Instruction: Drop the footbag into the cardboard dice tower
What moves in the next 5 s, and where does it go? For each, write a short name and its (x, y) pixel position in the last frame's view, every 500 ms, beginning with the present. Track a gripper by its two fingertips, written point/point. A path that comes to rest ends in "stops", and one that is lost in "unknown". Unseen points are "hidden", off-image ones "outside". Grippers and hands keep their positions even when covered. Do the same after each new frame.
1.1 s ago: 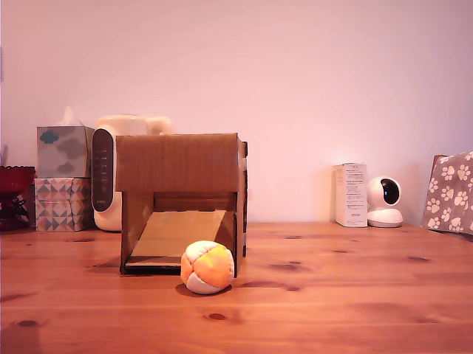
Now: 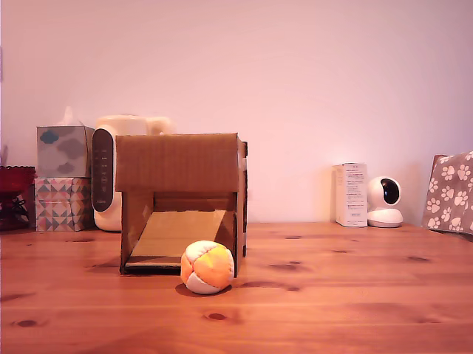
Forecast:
orange and white footbag: (207, 267) (207, 267) (207, 267) (207, 267) (207, 267) (206, 267) (208, 224) (190, 136) (168, 61) (182, 79) (195, 127)
black robot gripper: outside outside (124, 182)/(116, 184) (179, 197)/(159, 199) (228, 231)/(192, 227) (229, 262)/(206, 253) (219, 223)/(208, 217) (200, 135)/(190, 134) (178, 60)/(170, 62) (190, 78)/(182, 78) (201, 101)/(188, 102)

